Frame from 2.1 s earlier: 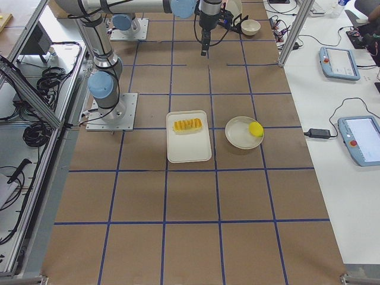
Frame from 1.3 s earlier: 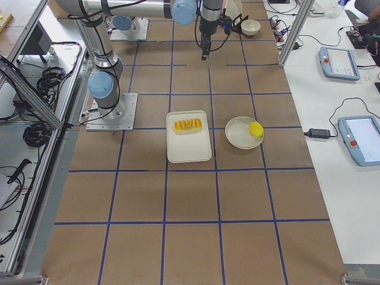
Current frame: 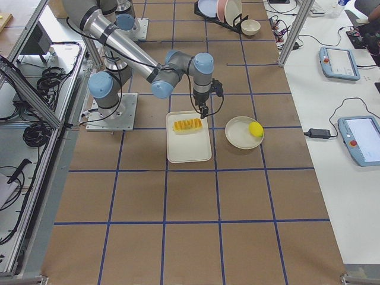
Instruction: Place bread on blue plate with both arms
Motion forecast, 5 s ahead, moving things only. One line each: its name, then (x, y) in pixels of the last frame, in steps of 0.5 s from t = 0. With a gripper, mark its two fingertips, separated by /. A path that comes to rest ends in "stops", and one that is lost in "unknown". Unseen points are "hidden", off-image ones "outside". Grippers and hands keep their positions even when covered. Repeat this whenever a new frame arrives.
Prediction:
ridged yellow bread: (188, 124) (188, 124) (187, 124) (186, 124) (189, 121) (193, 117) (197, 109) (204, 70) (202, 41) stops
black gripper: (203, 118)/(203, 115) (197, 124)/(197, 119) (193, 128)/(193, 122) (192, 128)/(192, 122) (194, 125)/(194, 119) (198, 120)/(198, 114) (202, 111)/(202, 106) (207, 72)/(207, 68) (205, 43)/(205, 39) stops

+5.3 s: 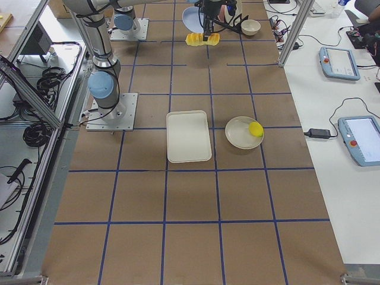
ridged yellow bread: (202, 39) (207, 43) (212, 45) (217, 46) (217, 49) (218, 51) (218, 54) (211, 58) (209, 61) (208, 63) (207, 64)
blue plate: (195, 20) (198, 36) (201, 49) (206, 56) (206, 58) (207, 60) stops
black gripper: (205, 41)/(205, 37) (209, 44)/(209, 40) (214, 47)/(214, 43) (219, 48)/(219, 44) (220, 50)/(220, 46) (220, 53)/(220, 49) (220, 56)/(220, 52) (213, 60)/(213, 56) (215, 58)/(215, 54) (218, 55)/(218, 52) (219, 52)/(219, 49)

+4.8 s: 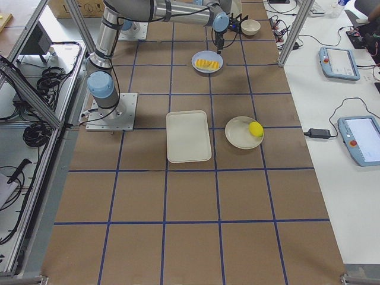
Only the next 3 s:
black gripper: (219, 54)/(219, 50) (219, 50)/(219, 47) (220, 46)/(220, 43) (220, 42)/(220, 40) (213, 45)/(213, 42) (206, 48)/(206, 45) (198, 51)/(198, 49)

